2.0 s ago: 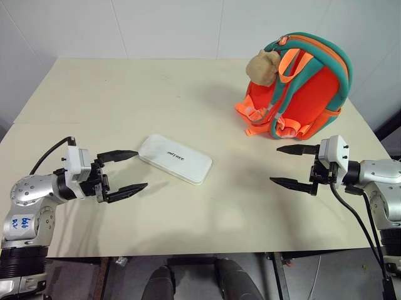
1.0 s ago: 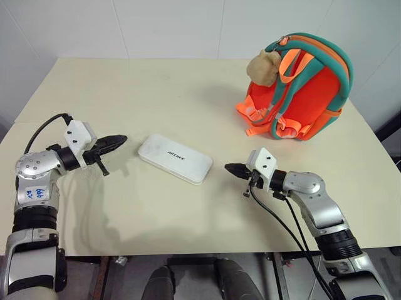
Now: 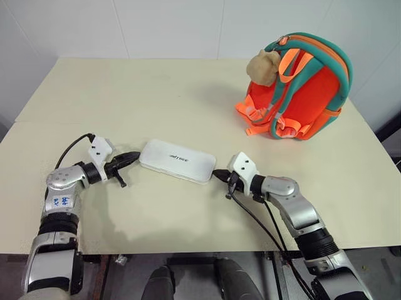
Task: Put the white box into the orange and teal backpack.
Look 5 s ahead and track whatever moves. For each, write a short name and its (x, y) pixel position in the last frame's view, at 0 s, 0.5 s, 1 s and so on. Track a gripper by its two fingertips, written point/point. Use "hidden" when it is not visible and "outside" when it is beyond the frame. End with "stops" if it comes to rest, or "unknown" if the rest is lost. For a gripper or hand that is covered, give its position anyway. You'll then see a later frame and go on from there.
white box: (178, 161) (194, 174) (198, 178) (198, 178) (201, 176) (201, 174) (206, 181) (206, 181) (202, 176) (184, 168) (179, 171)
left gripper: (140, 152)/(139, 156) (155, 178)/(154, 181) (155, 176)/(158, 183) (147, 164)/(157, 177) (164, 174)/(174, 184) (172, 174)/(182, 177) (177, 186)/(187, 186) (179, 186)/(189, 187) (176, 184)/(184, 184) (161, 180)/(168, 179) (157, 183)/(164, 182)
right gripper: (212, 171)/(213, 174) (232, 175)/(232, 177) (242, 175)/(240, 182) (252, 170)/(244, 186) (242, 175)/(233, 191) (239, 177)/(230, 193) (243, 179)/(234, 197) (243, 181)/(234, 200) (250, 169)/(239, 188) (279, 117)/(260, 131) (286, 91)/(265, 101)

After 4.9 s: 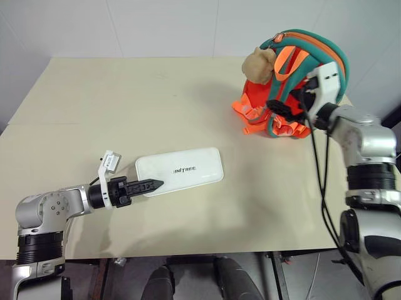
white box: (179, 171) (178, 168) (165, 161) (131, 154) (131, 141) (154, 121) (172, 129) (190, 130) (233, 134) hidden hidden
orange and teal backpack: (296, 84) (293, 83) (284, 84) (255, 116) (251, 134) (255, 140) (257, 143) (258, 144) (260, 145) (261, 147) (257, 148)
tan plush zipper charm: (259, 66) (256, 65) (241, 66) (218, 114) (218, 136) (227, 144) (229, 148) (230, 151) (214, 147) (207, 146) (204, 151)
left gripper: (157, 183)/(164, 182) (157, 181)/(163, 179) (147, 175)/(153, 173) (117, 172)/(122, 170) (116, 165)/(120, 163) (135, 153)/(140, 150) (149, 148)/(156, 155) (164, 132)/(171, 148) (210, 132)/(214, 146) (230, 134)/(230, 152) (198, 129)/(195, 155)
right gripper: (289, 92)/(266, 103) (277, 87)/(262, 91) (254, 95)/(242, 94) (250, 134)/(242, 134) (257, 159)/(251, 161) (261, 168)/(256, 171) (262, 173)/(256, 177) (261, 173)/(255, 177) (253, 174)/(247, 177) (250, 175)/(244, 178) (247, 176)/(241, 180)

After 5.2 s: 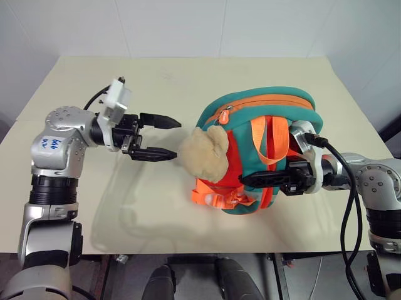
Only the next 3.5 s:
orange and teal backpack: (255, 148) (254, 148) (252, 148) (249, 148) (245, 147) (250, 145) (251, 143) (252, 142)
tan plush zipper charm: (204, 154) (218, 155) (200, 143) (178, 137) (167, 160) (174, 168) (176, 160) (178, 168)
left gripper: (182, 126)/(177, 155) (209, 137)/(207, 178) (196, 136)/(197, 164) (178, 138)/(181, 152) (168, 163)/(171, 170) (174, 171)/(177, 178) (162, 166)/(167, 183) (147, 167)/(155, 193)
right gripper: (246, 176)/(240, 180) (246, 177)/(240, 181) (244, 177)/(238, 181) (242, 177)/(237, 181) (239, 177)/(234, 181) (241, 169)/(234, 172) (268, 157)/(257, 172) (293, 149)/(278, 177)

